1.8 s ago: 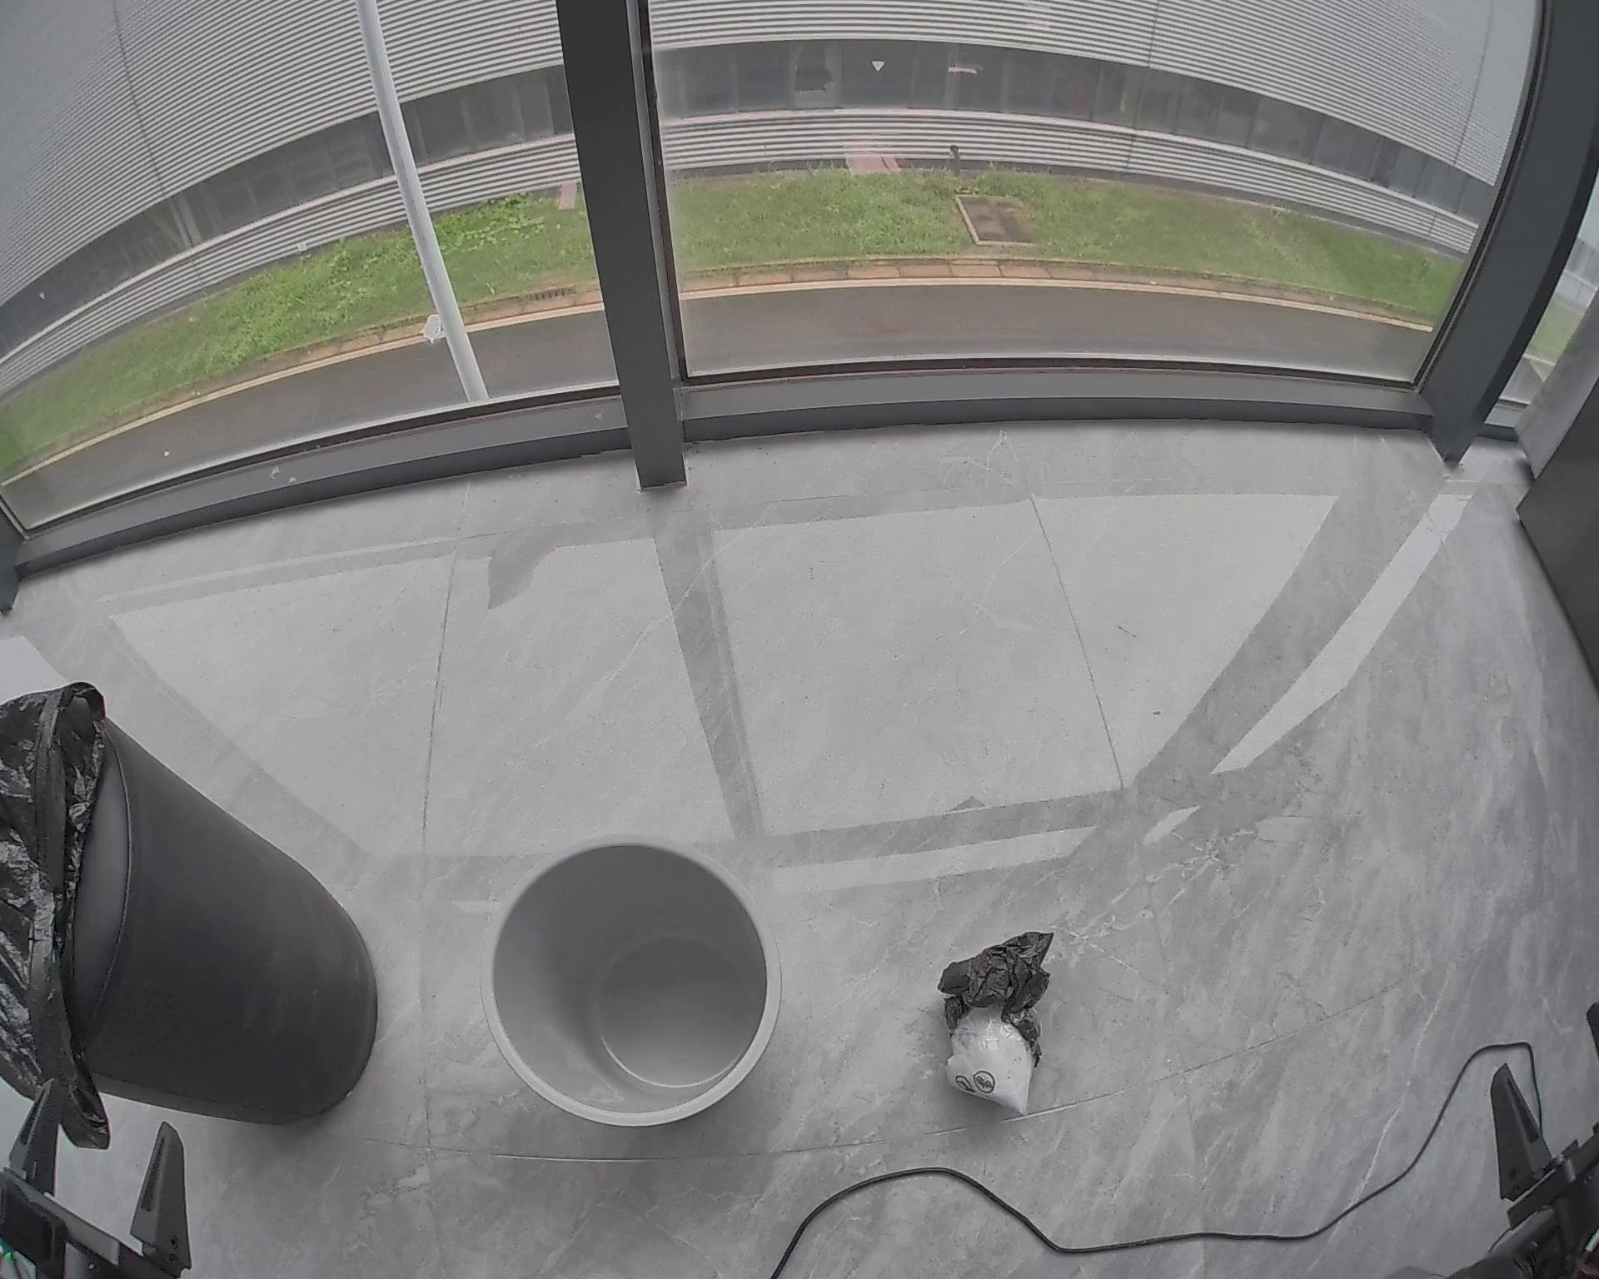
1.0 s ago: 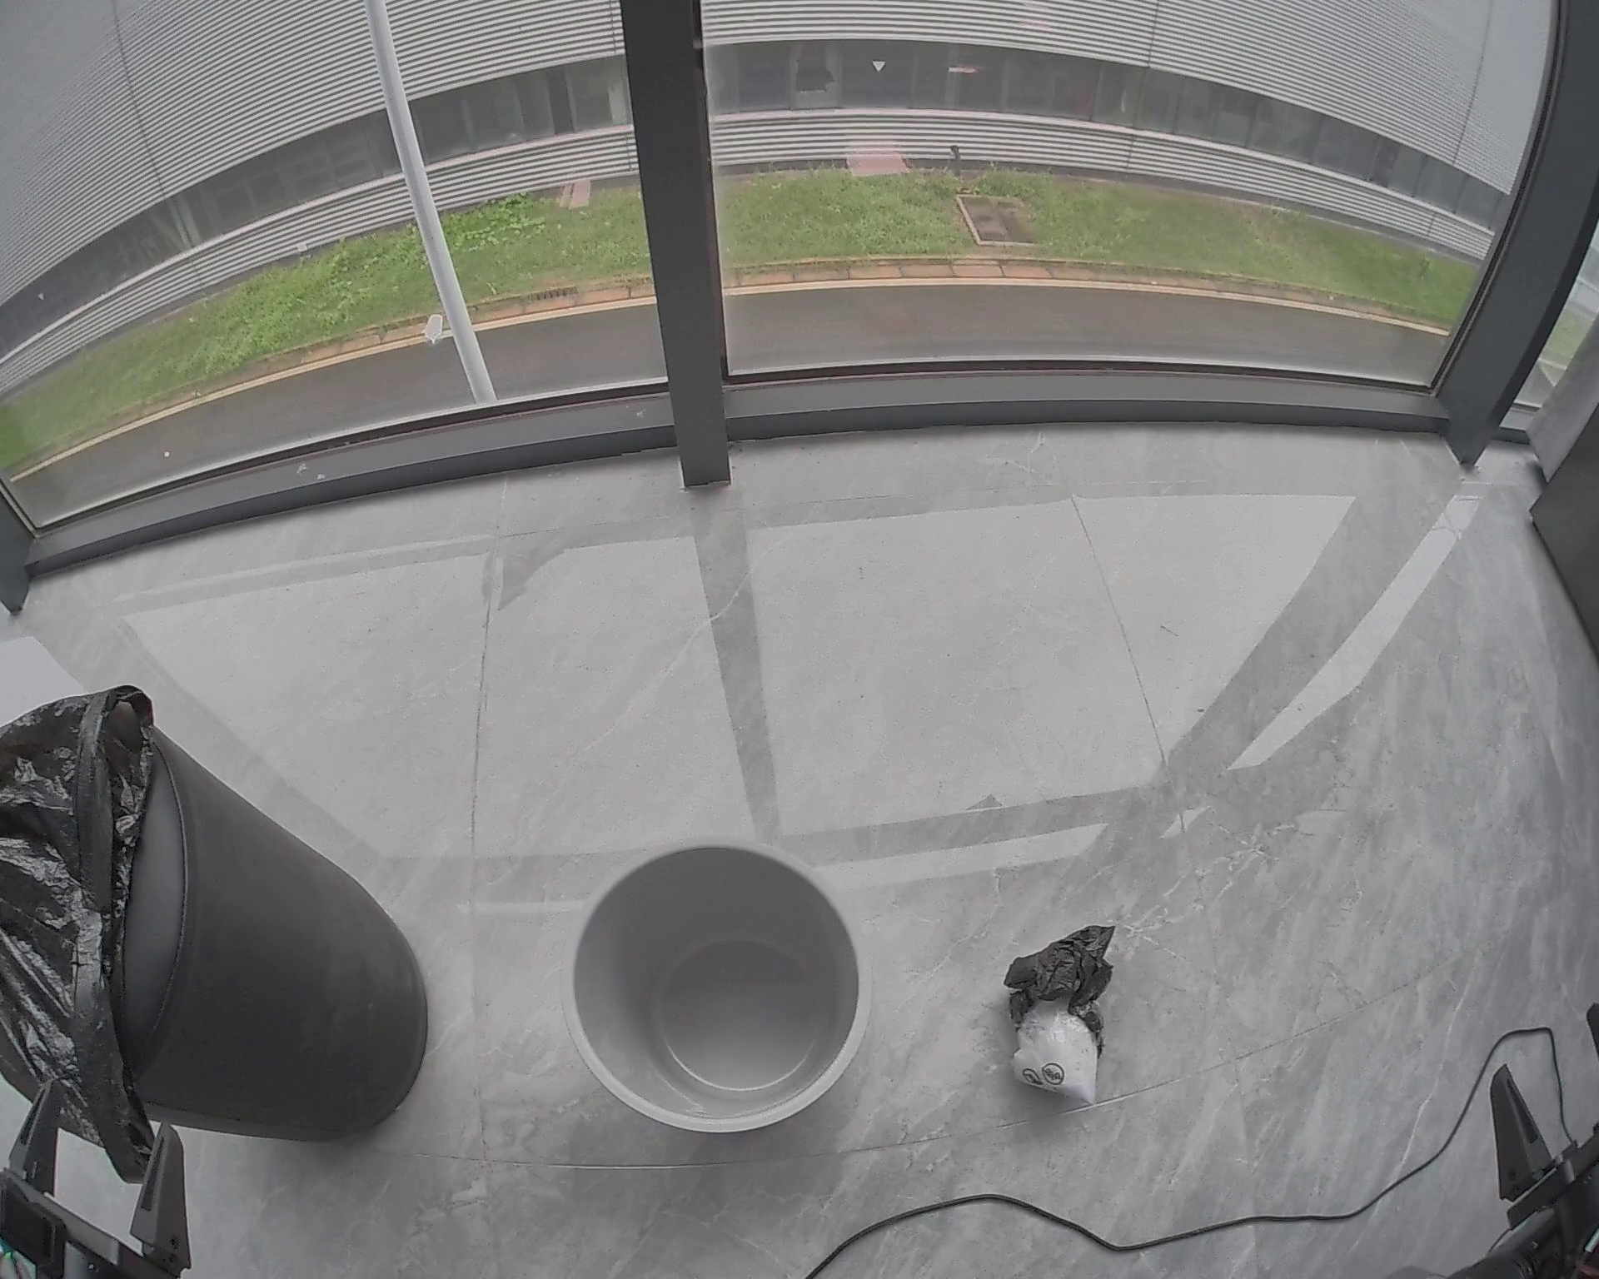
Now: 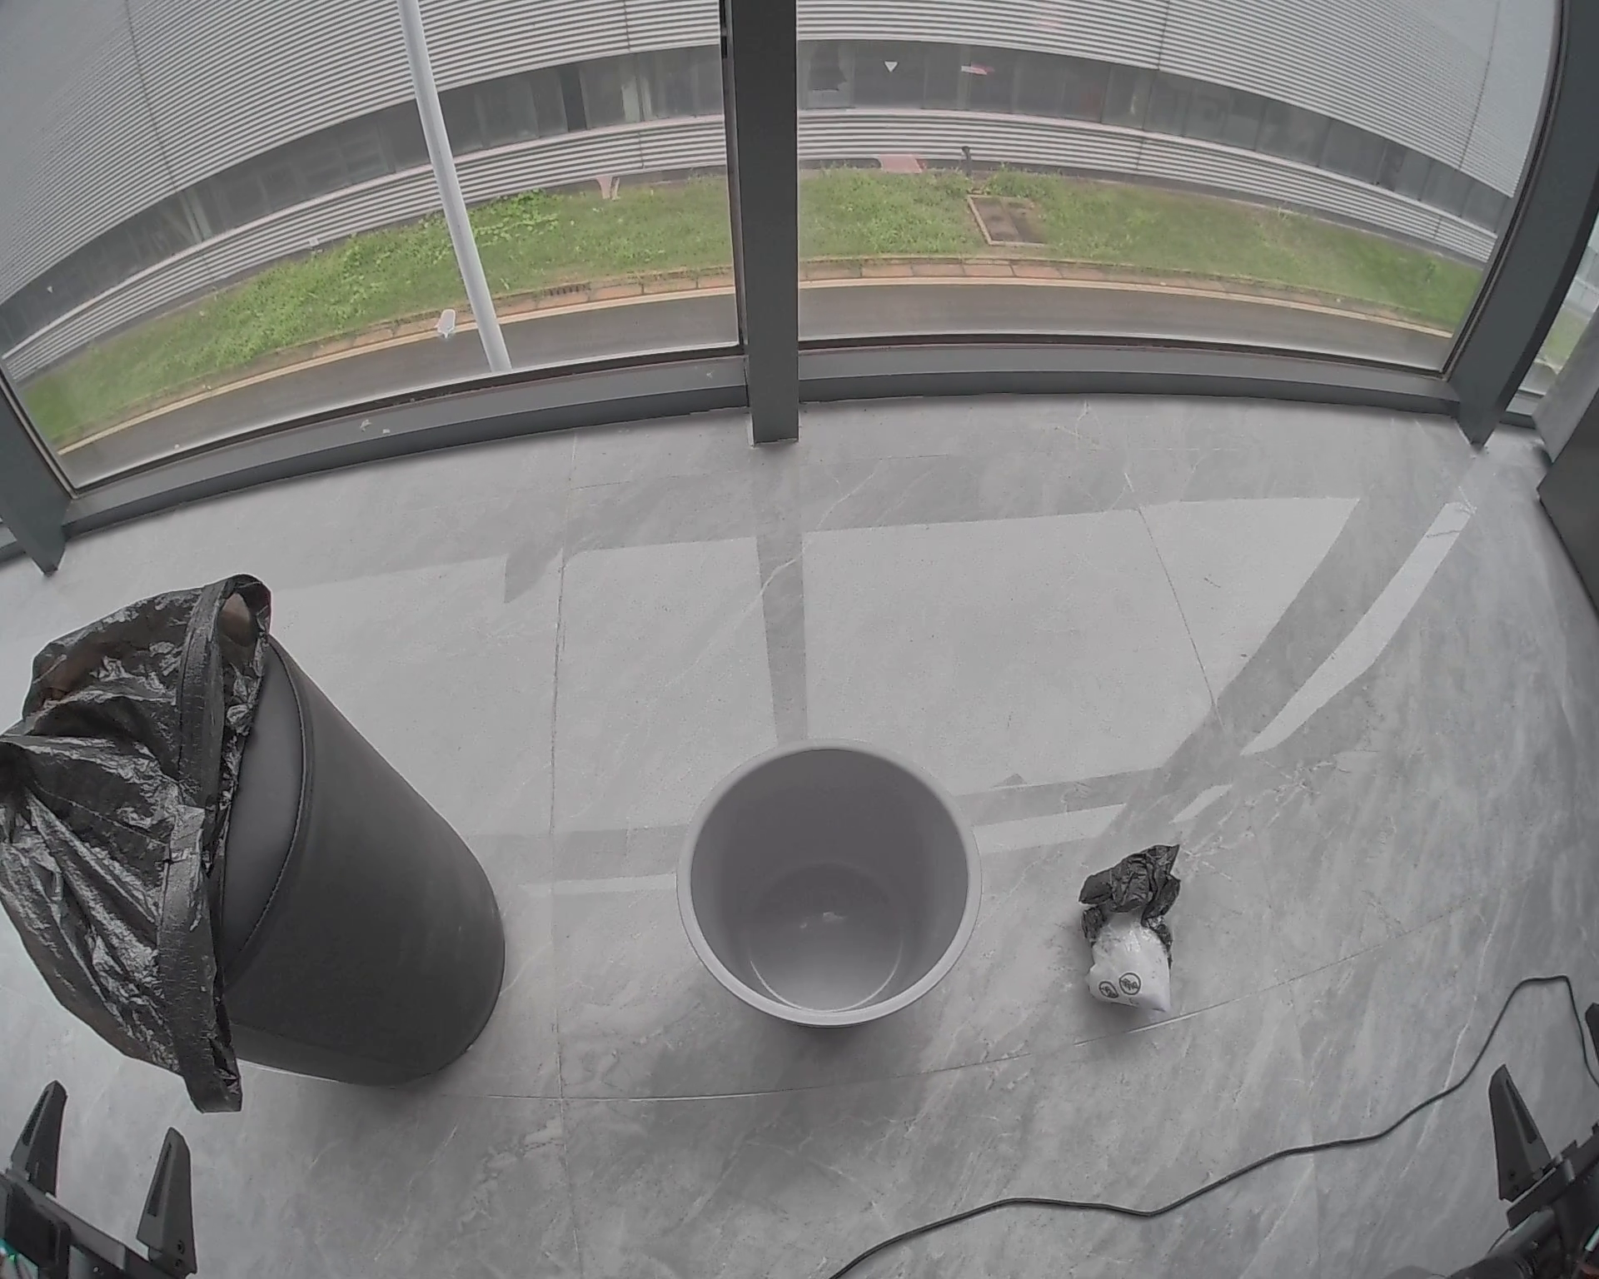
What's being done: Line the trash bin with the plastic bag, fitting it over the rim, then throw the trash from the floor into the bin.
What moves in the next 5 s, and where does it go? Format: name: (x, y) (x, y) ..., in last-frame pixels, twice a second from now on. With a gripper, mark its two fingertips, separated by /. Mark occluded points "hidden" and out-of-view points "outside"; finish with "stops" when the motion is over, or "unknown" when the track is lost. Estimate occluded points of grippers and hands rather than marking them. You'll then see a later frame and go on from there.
black plastic bag: (135, 822) (190, 839) stops
robot's left gripper: (64, 1088)/(175, 1135) (64, 1087)/(175, 1135) (70, 1070)/(190, 1150) (217, 1144)/(326, 1248) (197, 1096)/(322, 1192) (237, 1140)/(359, 1234) (243, 1089)/(365, 1182) (253, 1032)/(377, 1132) (237, 1015)/(363, 1112) (232, 1031)/(360, 1124) (248, 1029)/(372, 1121)

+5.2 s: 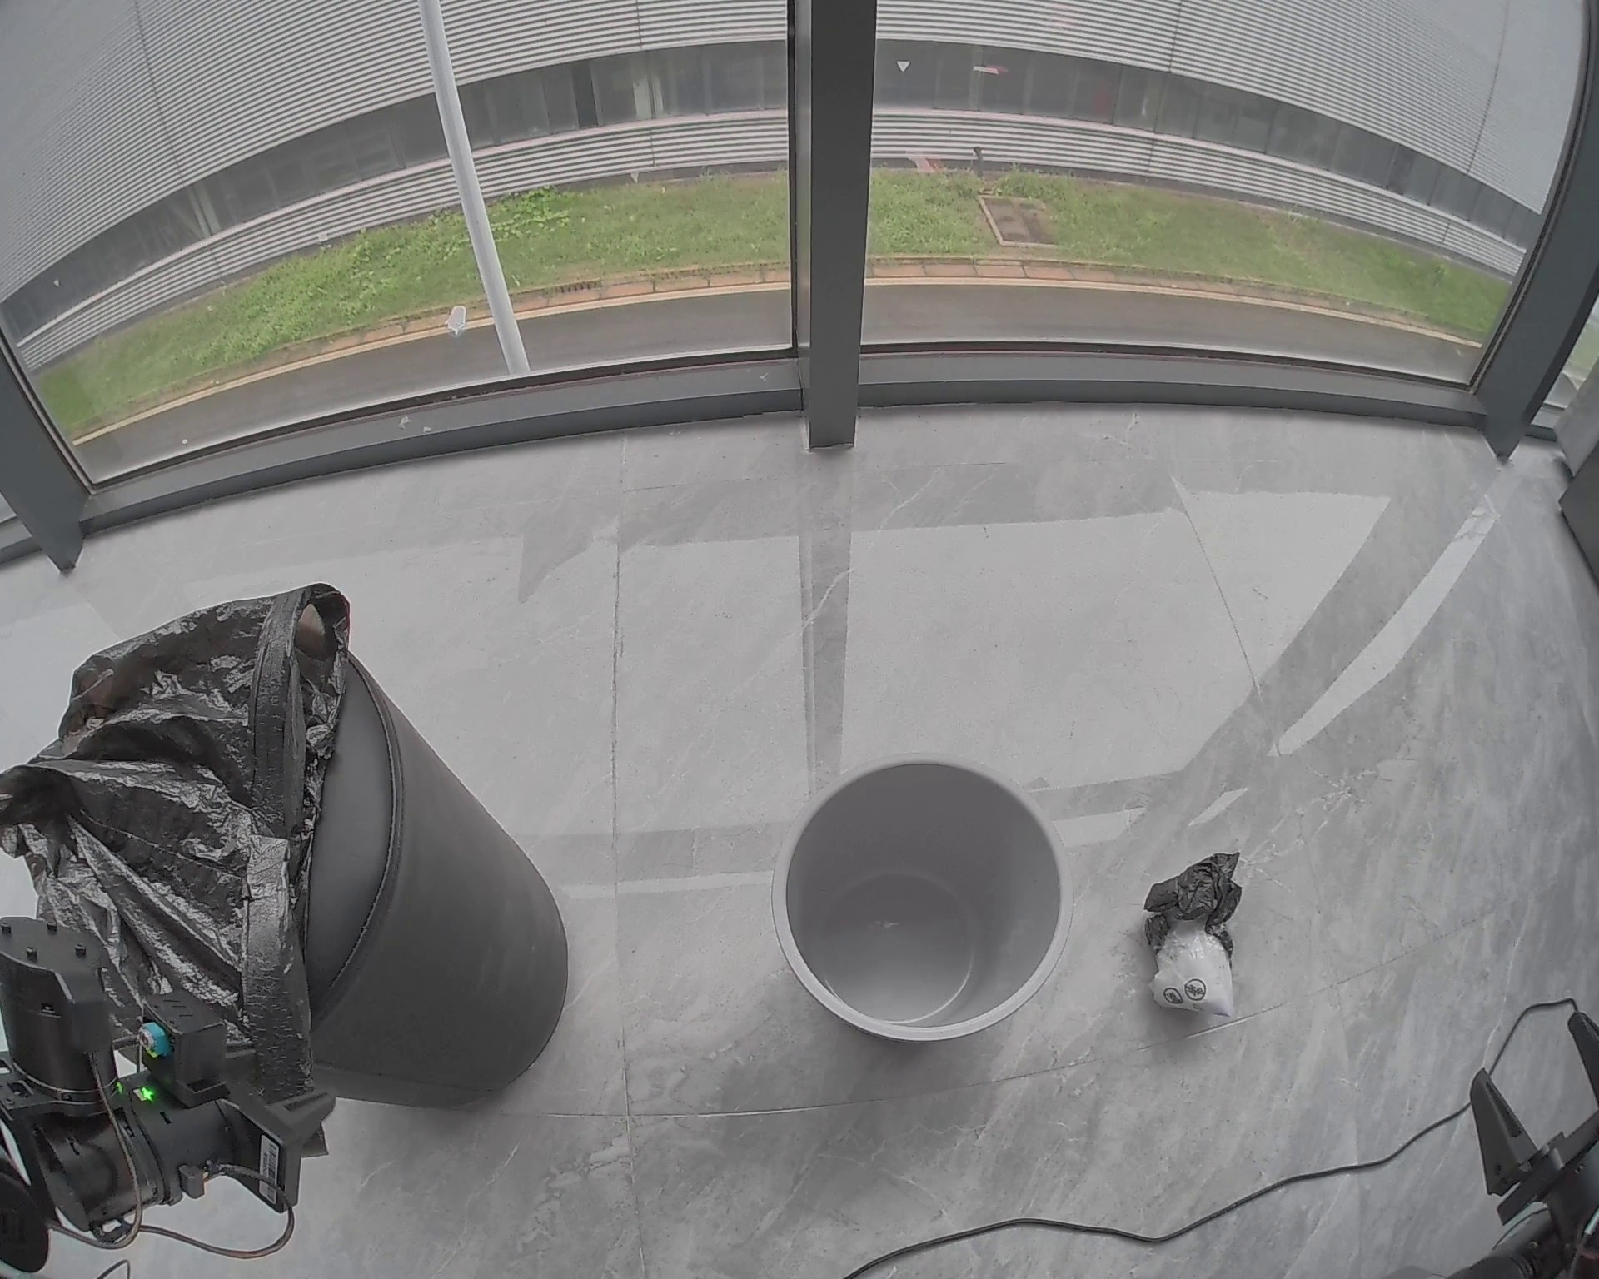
black plastic bag: (190, 849) (188, 840) (184, 825) (182, 812) (179, 780) (174, 774) (170, 769) (162, 747) (155, 727) (163, 771) (176, 815)
robot's left gripper: (278, 1052)/(334, 1093) (291, 1043)/(297, 1048) (214, 947)/(220, 950) (187, 855)/(193, 858) (130, 806)/(136, 809) (57, 756)/(62, 760) (54, 744)/(59, 748) (49, 633)/(53, 636) (54, 581)/(58, 586) (28, 750)/(32, 757) (16, 674)/(20, 683)
robot's right gripper: (1492, 1070)/(1580, 1016) (1493, 1070)/(1581, 1016) (1492, 1070)/(1580, 1016) (1488, 1073)/(1577, 1017) (1453, 1105)/(1545, 1027) (1487, 1065)/(1572, 971) (1500, 691)/(1559, 607) (982, 383)/(1103, 325) (474, 621)/(615, 507) (426, 667)/(563, 546) (436, 696)/(565, 576)

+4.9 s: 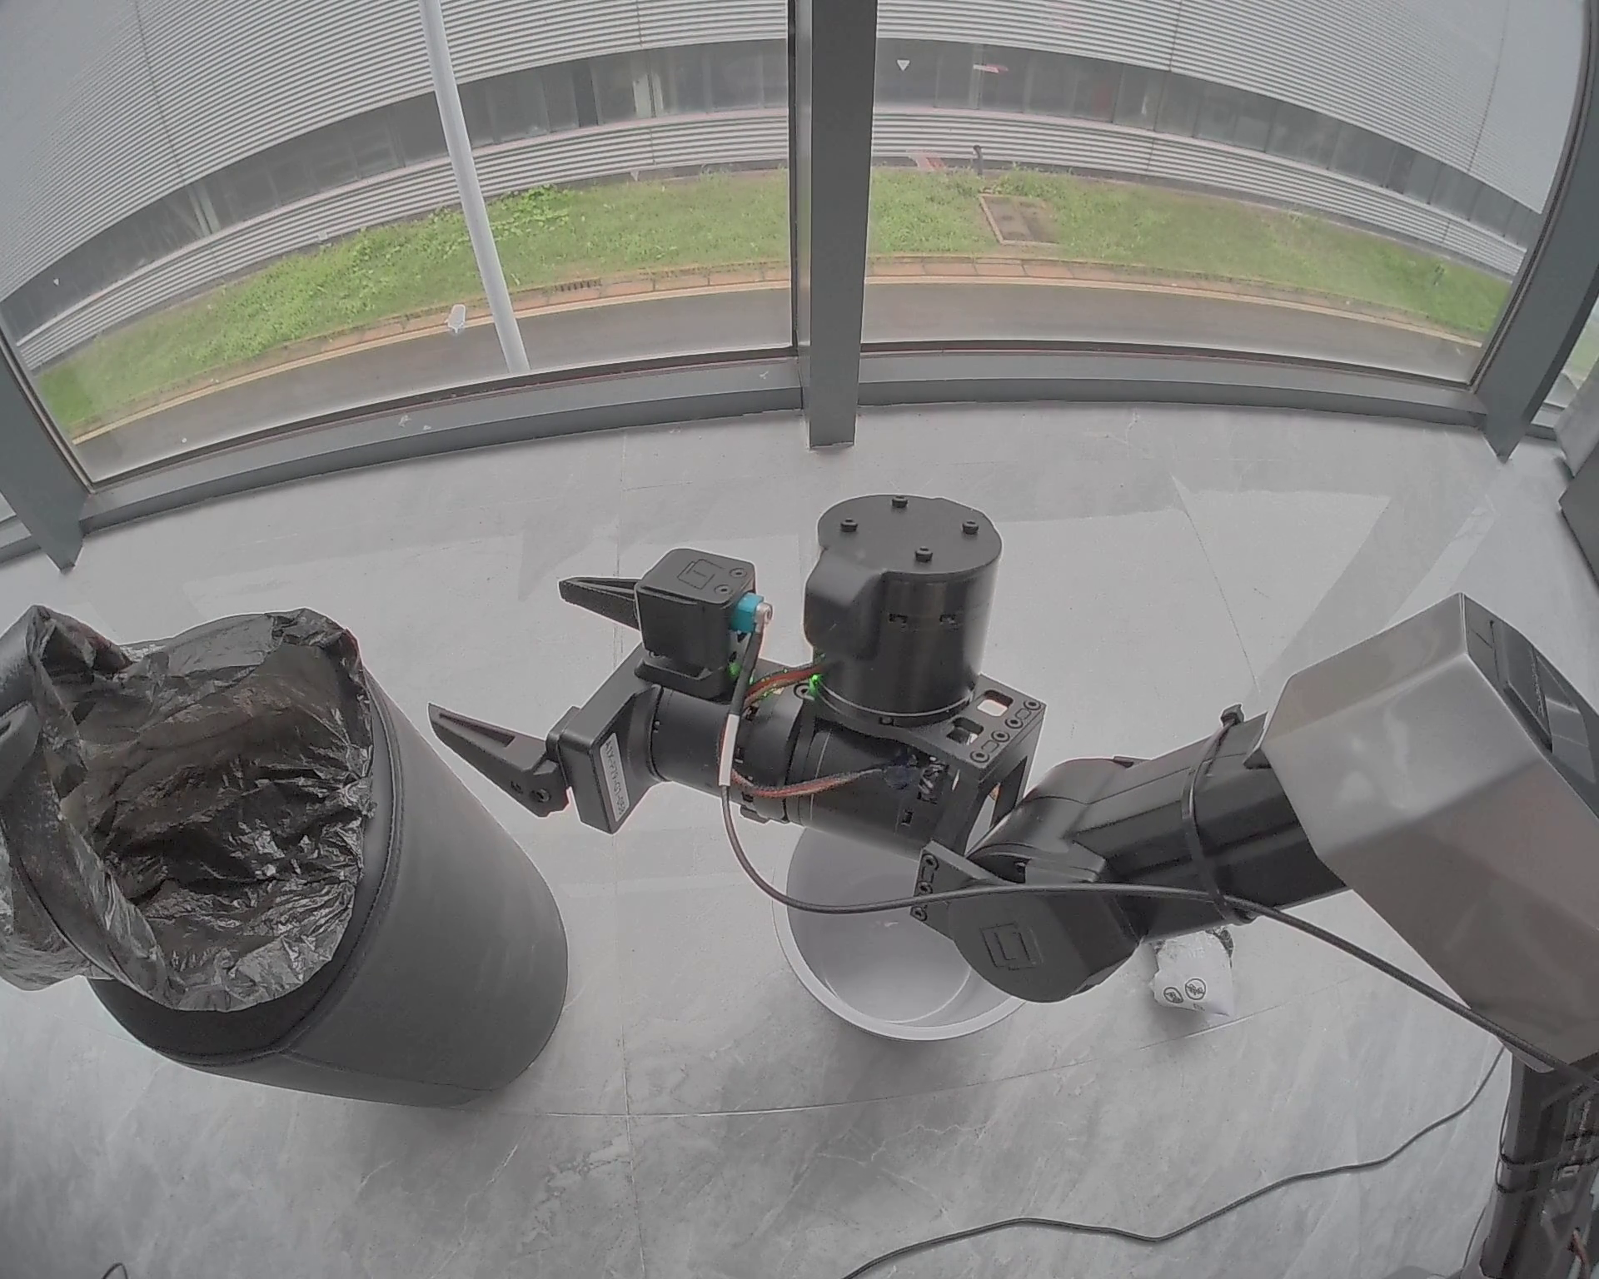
black plastic bag: (170, 807) (200, 849) (210, 864) (217, 854) (219, 836) (218, 818) (241, 807) (264, 787) (308, 741) (500, 701) (717, 726)
robot's left gripper: (16, 702)/(20, 711) (31, 779)/(35, 789) (10, 808)/(14, 820) (41, 752)/(44, 765) (83, 698)/(87, 710) (61, 591)/(64, 603) (55, 548)/(55, 563) (89, 507)/(89, 522) (64, 439)/(63, 453) (159, 448)/(160, 462) (557, 474)/(562, 478)
robot's right gripper: (436, 696)/(566, 577) (430, 729)/(549, 602) (484, 727)/(579, 606) (470, 781)/(555, 652) (466, 822)/(544, 686) (446, 825)/(518, 681) (423, 815)/(499, 664) (461, 832)/(535, 686) (539, 796)/(558, 759) (657, 710)/(662, 704) (899, 757)/(904, 751)

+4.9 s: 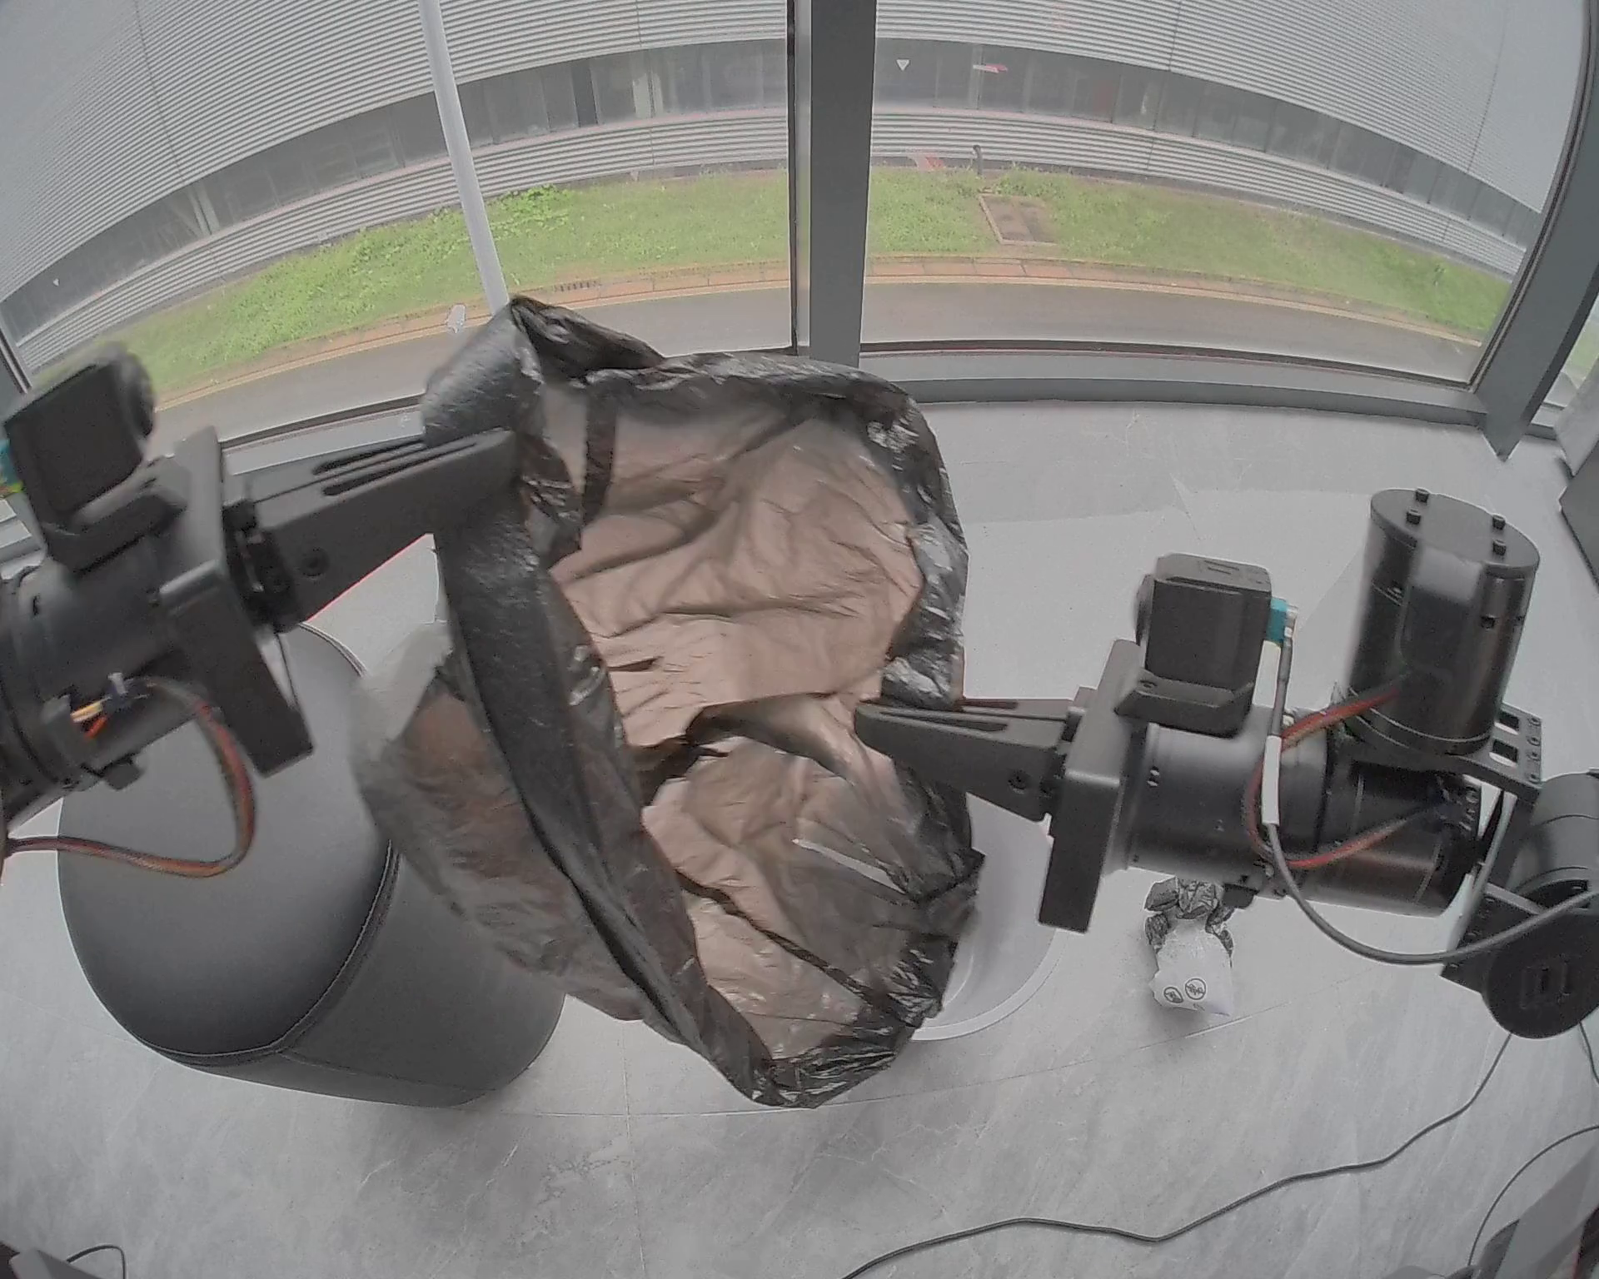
black plastic bag: (687, 694) (835, 854) (879, 939) (892, 920) (918, 898) (951, 889) (960, 889) (953, 888) (946, 887) (927, 892) (957, 894)
robot's left gripper: (501, 434)/(506, 438) (665, 679)/(669, 683) (727, 782)/(731, 784) (776, 848)/(780, 850) (806, 737)/(809, 739) (902, 765)/(906, 767) (798, 778)/(802, 779) (861, 779)/(865, 781) (832, 765)/(836, 767) (780, 810)/(783, 812) (833, 814)/(836, 816)
robot's right gripper: (868, 707)/(873, 702) (943, 843)/(948, 837) (973, 973)/(978, 968) (967, 981)/(972, 977) (986, 905)/(990, 902) (1065, 904)/(1069, 902) (1037, 869)/(1041, 866) (1076, 874)/(1080, 872) (1063, 872)/(1067, 869) (1051, 872)/(1054, 869) (1098, 864)/(1102, 862)

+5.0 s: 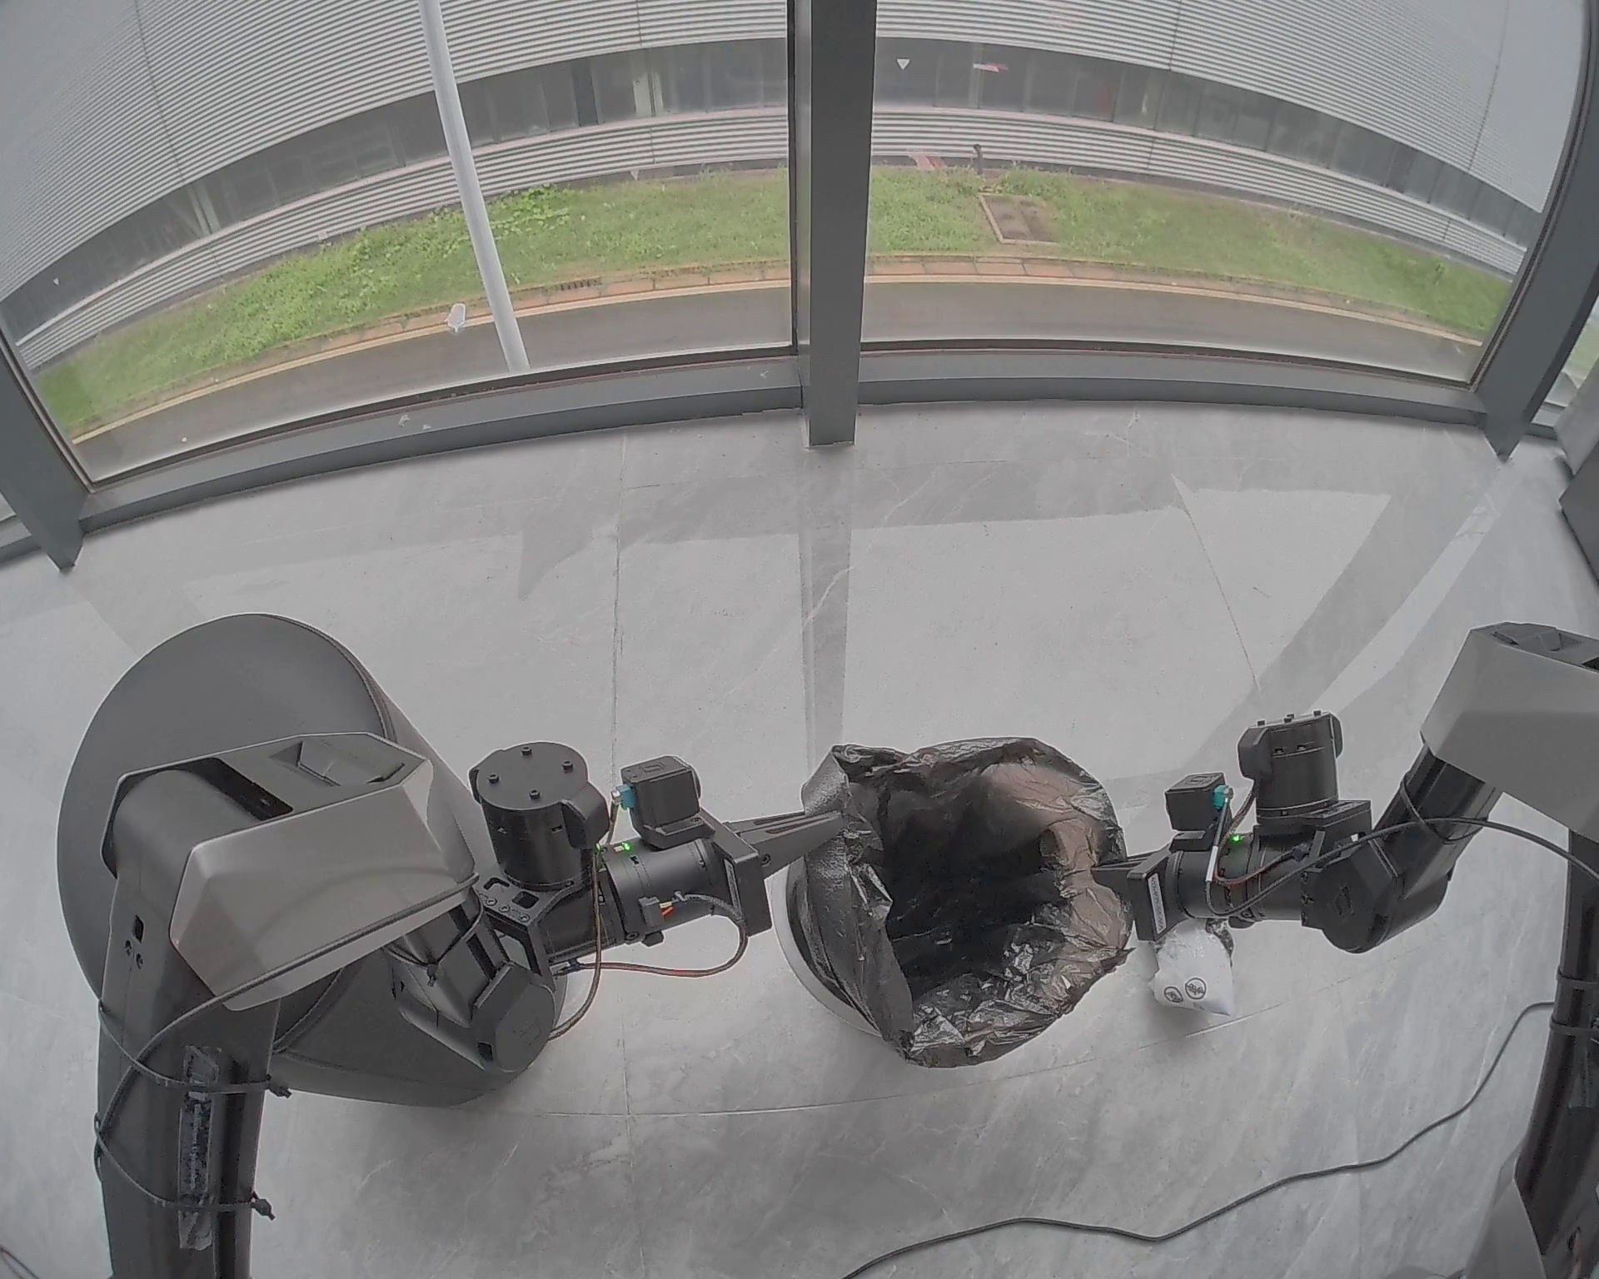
black plastic bag: (957, 894) (944, 894) (933, 894) (921, 894) stops
robot's left gripper: (833, 814)/(836, 816) (832, 804)/(835, 806) (770, 792)/(773, 794) (751, 836)/(755, 838) (664, 815)/(738, 847) (669, 786)/(747, 809) (679, 756)/(758, 780) (709, 745)/(793, 775) (708, 786)/(789, 814) (698, 823)/(777, 846) (697, 840)/(773, 868)
robot's right gripper: (1098, 864)/(1102, 862) (1069, 873)/(1146, 826) (1067, 811)/(1147, 767) (1082, 799)/(1163, 757) (1100, 803)/(1183, 762) (1103, 806)/(1186, 763) (1117, 816)/(1201, 770) (1101, 820)/(1186, 770) (1116, 811)/(1201, 763) (1155, 815)/(1240, 771) (1161, 815)/(1246, 771)

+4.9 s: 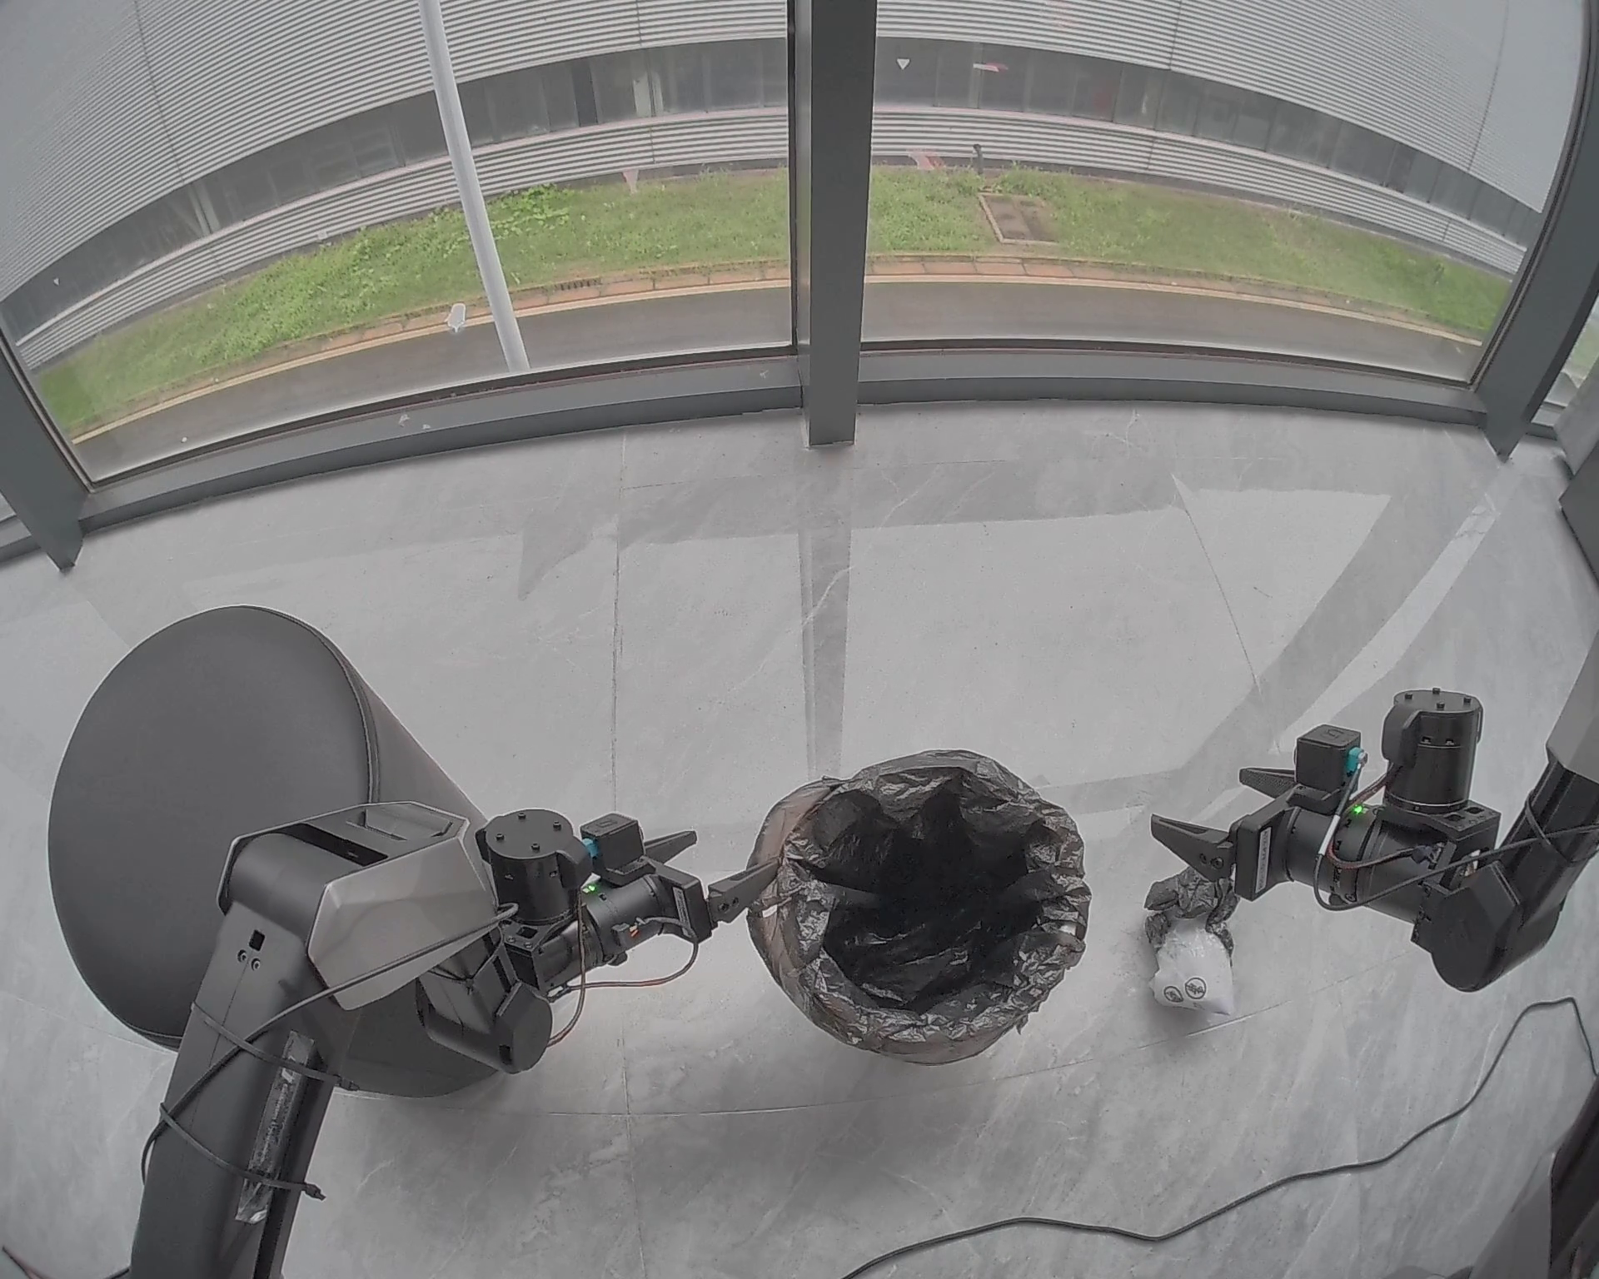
black plastic bag: (919, 904) (919, 904) (919, 904) (919, 904) (920, 903) (923, 897) (925, 893) (926, 890) (927, 887) (926, 876) (922, 835)
robot's left gripper: (698, 833)/(775, 860) (675, 855)/(750, 888) (725, 786)/(799, 813) (723, 793)/(795, 817) (724, 775)/(795, 796) (725, 772)/(795, 789) (725, 717)/(799, 728) (731, 750)/(806, 761) (711, 821)/(785, 835) (704, 746)/(772, 730) (706, 640)/(775, 585)
robot's right gripper: (1160, 815)/(1245, 771) (1161, 817)/(1246, 772) (1172, 832)/(1256, 785) (1173, 832)/(1258, 784) (1173, 839)/(1258, 792) (1185, 858)/(1270, 809) (1188, 867)/(1274, 817) (1188, 874)/(1274, 823) (1186, 877)/(1270, 826) (1182, 875)/(1267, 824) (1179, 921)/(1263, 869)

